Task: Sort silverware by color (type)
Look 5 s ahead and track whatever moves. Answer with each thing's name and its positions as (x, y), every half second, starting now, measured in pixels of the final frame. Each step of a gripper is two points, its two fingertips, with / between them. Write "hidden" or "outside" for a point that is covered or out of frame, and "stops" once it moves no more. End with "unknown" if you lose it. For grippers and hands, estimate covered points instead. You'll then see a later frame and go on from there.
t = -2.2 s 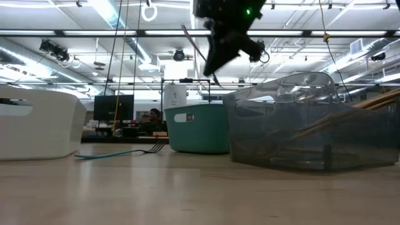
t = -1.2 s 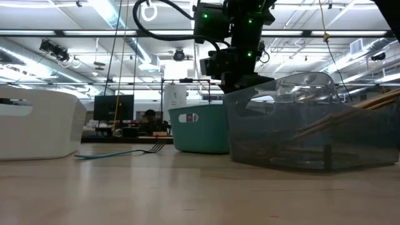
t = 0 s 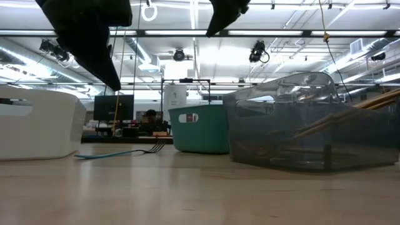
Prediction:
blue-handled fork: (120, 153) (120, 153) (120, 153) (120, 152) (120, 152) (120, 152) (118, 151) (126, 126) (101, 87) (68, 64) (41, 77)
robot's left gripper: (119, 90)/(119, 88) (130, 112)/(131, 111) (149, 119)/(150, 119) (154, 132)/(156, 133) (138, 148)/(142, 151) (134, 156)/(137, 157) (135, 155)/(136, 156) (143, 130)/(143, 130) (135, 81)/(135, 81) (87, 69)/(87, 69) (56, 77)/(56, 77)
robot's right gripper: (209, 36)/(211, 34) (224, 39)/(227, 35) (238, 24)/(241, 22) (242, 20)/(244, 20) (240, 16)/(242, 16) (240, 15)/(242, 15) (240, 15)/(242, 15) (239, 15)/(241, 15) (239, 15)/(241, 15) outside outside

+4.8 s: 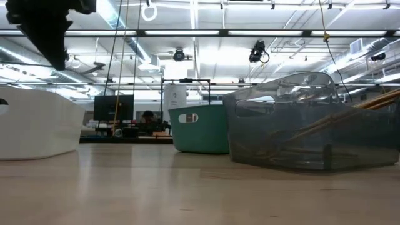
blue-handled fork: (47, 66) (33, 93) (30, 110) hidden hidden hidden hidden hidden hidden hidden hidden
white plastic basket: (36, 124) (36, 124) (36, 124) (39, 124) (46, 124) (53, 124) (60, 124) stops
robot's left gripper: (63, 70)/(63, 70) (40, 92)/(40, 92) (41, 107)/(41, 107) (51, 124)/(54, 126) (75, 126)/(80, 128) (95, 120)/(96, 123) (111, 113)/(110, 116) (119, 79)/(116, 82) (133, 72)/(125, 77) (143, 70)/(134, 74) (148, 55)/(143, 58)
robot's right gripper: outside outside outside outside outside outside outside (216, 4)/(217, 5) (217, 40)/(219, 41) (226, 78)/(228, 78) (247, 104)/(249, 103)

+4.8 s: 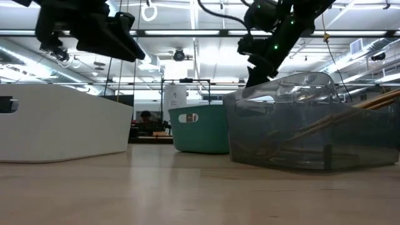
robot's left gripper: (144, 59)/(136, 61) (150, 62)/(146, 63) (153, 51)/(148, 51) (153, 56)/(148, 56) (151, 58)/(145, 58) (150, 60)/(144, 60) (148, 61)/(143, 62) (148, 62)/(142, 62) (146, 65)/(140, 65) stops
robot's right gripper: (243, 96)/(244, 96) (248, 119)/(251, 119) (244, 122)/(251, 123) (249, 127)/(260, 128) (252, 147)/(264, 147) (254, 143)/(265, 143) (259, 144)/(260, 144) (262, 144)/(262, 144) (264, 144)/(270, 144) (272, 148)/(276, 147) (272, 146)/(273, 146)

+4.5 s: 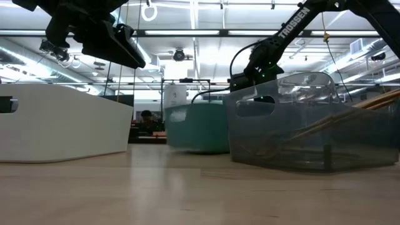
blue-handled fork: hidden hidden hidden (235, 84) (201, 66) (182, 54) (170, 41) (164, 29) (161, 24) (155, 31) (122, 44)
robot's left gripper: (145, 66)/(139, 67) (145, 66)/(139, 67) (146, 65)/(140, 65) (156, 55)/(152, 53) (157, 54)/(155, 51) (159, 50)/(157, 46) (159, 50)/(158, 45) (166, 37)/(167, 30) (169, 29)/(170, 24) (166, 37)/(166, 36) (131, 60)/(131, 59)
robot's right gripper: (272, 148)/(276, 147) (272, 146)/(273, 146) (260, 120)/(261, 120) (234, 84)/(235, 84) (197, 60)/(197, 61) (178, 51)/(178, 52) (167, 37)/(168, 37) (160, 17)/(161, 18) (157, 5)/(157, 6) (161, 17)/(163, 24) (185, 42)/(187, 49)

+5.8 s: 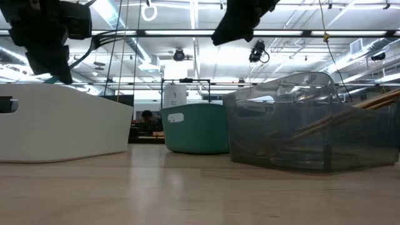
blue-handled fork: (78, 63) (61, 84) hidden hidden hidden hidden hidden hidden hidden hidden hidden
robot's left gripper: (73, 81)/(73, 79) (50, 102)/(50, 101) (39, 114)/(39, 109) (75, 77)/(70, 68) (118, 50)/(115, 45) (129, 36)/(126, 34) (114, 39)/(110, 37) (110, 16)/(107, 10) (108, 21)/(105, 15) (106, 20)/(103, 14) (106, 24)/(102, 18)
robot's right gripper: (212, 37)/(214, 43) (220, 50)/(221, 54) (219, 50)/(221, 54) (219, 50)/(220, 54) (229, 63)/(230, 64) (245, 47)/(246, 49) (268, 31)/(268, 35) (284, 22)/(284, 27) (292, 26)/(291, 31) (305, 26)/(303, 31) (309, 34)/(307, 38)

